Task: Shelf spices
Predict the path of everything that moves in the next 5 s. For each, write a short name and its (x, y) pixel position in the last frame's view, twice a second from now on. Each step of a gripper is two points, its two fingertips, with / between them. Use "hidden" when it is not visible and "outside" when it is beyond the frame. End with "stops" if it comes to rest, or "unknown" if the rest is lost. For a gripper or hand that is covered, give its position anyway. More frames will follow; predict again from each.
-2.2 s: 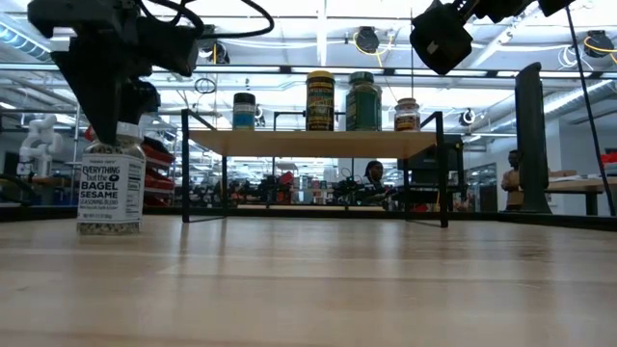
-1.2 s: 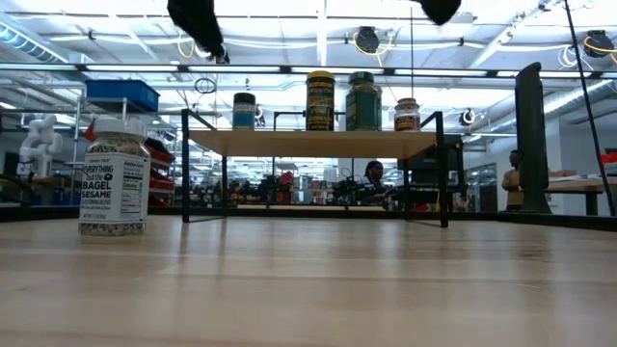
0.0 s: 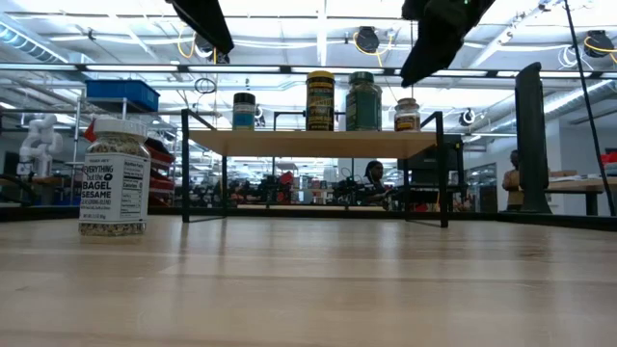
small corked saffron jar: (407, 117) (407, 117) (407, 117) (407, 117) (407, 117) (419, 89) (465, 41) (488, 52) (481, 102) (474, 153) (468, 183)
robot's left gripper: (229, 53)/(232, 49) (230, 52)/(232, 49) (230, 52)/(233, 48) (230, 52)/(233, 48) (230, 52)/(233, 48) (230, 52)/(233, 48) (231, 52)/(234, 48) (230, 53)/(234, 47) (234, 50)/(238, 44) (238, 47)/(243, 41) (241, 46)/(245, 39)
robot's right gripper: (402, 78)/(403, 87) (402, 100)/(404, 106) (402, 112)/(404, 119) (400, 112)/(402, 118) (401, 112)/(403, 116) (409, 83)/(410, 91) (457, 22)/(450, 43) outside/(500, 27) (498, 74)/(480, 93) (480, 140)/(464, 148) (460, 189)/(444, 188)

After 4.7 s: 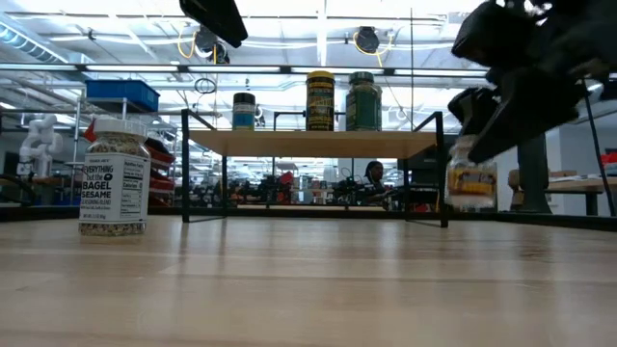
small corked saffron jar: (471, 173) (466, 190) (460, 206) (459, 209) (459, 209) (459, 209) (459, 209) (459, 209) (463, 209) (471, 210) (502, 207)
robot's left gripper: (240, 46)/(245, 39) (241, 46)/(245, 39) (240, 46)/(244, 40) (241, 46)/(245, 39) (249, 39)/(254, 33) (267, 31)/(269, 32) (265, 64)/(269, 66) stops
robot's right gripper: (467, 161)/(450, 164) (456, 195)/(440, 193) (453, 198)/(438, 198) (457, 188)/(436, 187) (465, 137)/(445, 149) (472, 110)/(455, 130) (478, 121)/(463, 140) (463, 175)/(446, 181) (458, 198)/(441, 203) (460, 195)/(450, 198) (509, 190)/(496, 197)

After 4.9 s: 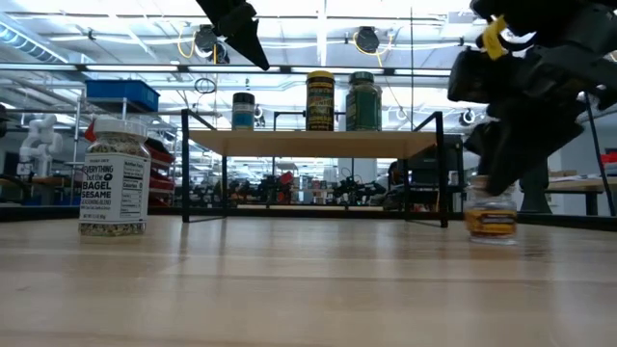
small corked saffron jar: (491, 209) (547, 199) (549, 197) (548, 205) (548, 211) stops
robot's left gripper: (263, 65)/(267, 68) (264, 66)/(268, 68) (264, 66)/(268, 68) (265, 66)/(269, 67) (265, 66)/(269, 67) (265, 67)/(269, 67) (256, 59)/(263, 66) (257, 62)/(263, 58) (244, 78)/(248, 71) (247, 101)/(250, 97) (247, 109)/(249, 108)
robot's right gripper: (492, 193)/(480, 200) (544, 177)/(527, 183) (545, 174)/(527, 181) (546, 185)/(529, 191) (543, 183)/(522, 190) (514, 153)/(495, 160) (493, 115)/(479, 124) stops

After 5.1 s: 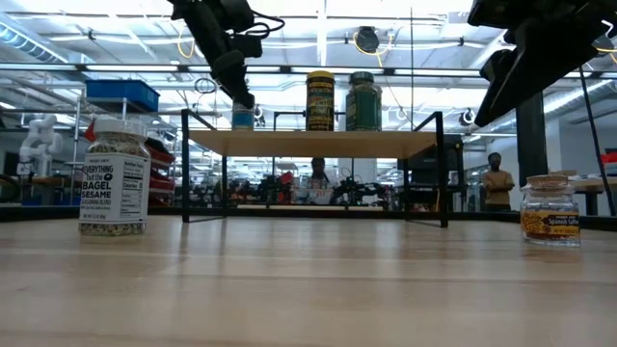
black-capped oregano bottle with blue tape: (243, 117) (243, 117) (241, 107) (244, 40) (303, 10) (409, 73) (466, 128) (451, 144) (461, 160) (473, 170) (481, 178)
robot's left gripper: (247, 109)/(249, 108) (247, 109)/(249, 108) (246, 99)/(248, 95) (254, 34)/(249, 14) (311, 2)/outside (408, 59)/(416, 37) (457, 106)/(473, 88) (447, 122)/(463, 106) (458, 138)/(474, 128) (469, 154)/(485, 147) (475, 147)/(495, 139)
robot's right gripper: (494, 114)/(479, 124) (494, 115)/(479, 124) (494, 115)/(480, 125) (492, 113)/(478, 123) (496, 59)/(483, 79) (584, 17)/(554, 44) (598, 27)/(571, 49) (592, 28)/(567, 48) stops

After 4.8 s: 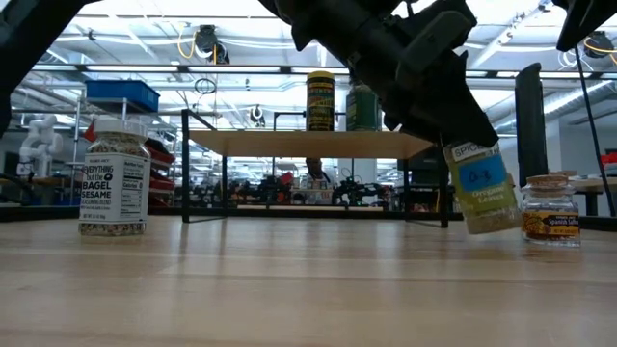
robot's left gripper: (473, 149)/(491, 142) (482, 140)/(504, 130) (436, 87)/(452, 76) (341, 3)/outside (301, 48)/(310, 50) (269, 21)/(277, 16) (241, 19)/(247, 11) stops
robot's right gripper: (590, 28)/(565, 48) (590, 28)/(565, 48) (579, 26)/(557, 46) (529, 34)/(520, 45) (461, 17)/(470, 28) (406, 33)/(422, 35) (380, 61)/(395, 64) (359, 93)/(382, 93) (353, 85)/(381, 92) (346, 82)/(375, 91) (343, 96)/(372, 100)

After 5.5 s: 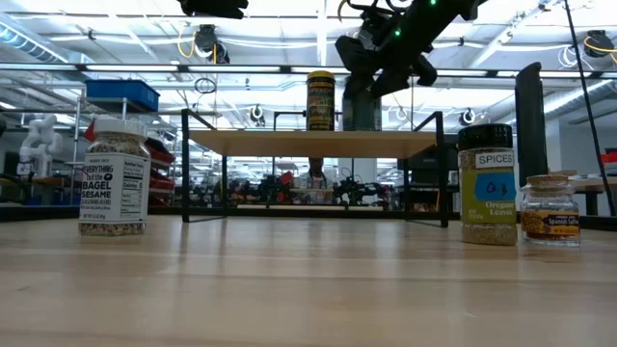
green-capped oregano jar: (360, 105) (363, 100) (384, 83) (405, 66) (414, 64) (409, 91) (405, 103) (403, 101) stops
robot's left gripper: (244, 16)/(248, 7) (244, 16)/(248, 7) (244, 16)/(248, 7) (248, 11)/outside (250, 8)/outside (316, 2)/outside (357, 54)/(358, 24) (378, 65)/(385, 36) (383, 70)/(389, 47) (387, 71)/(392, 55) (390, 64)/(394, 52)
robot's right gripper: (349, 98)/(365, 100) (354, 91)/(369, 94) (372, 66)/(384, 73) (390, 37)/(396, 53) (407, 32)/(407, 49) (398, 82)/(396, 92) (399, 83)/(396, 94) (391, 75)/(389, 87) stops

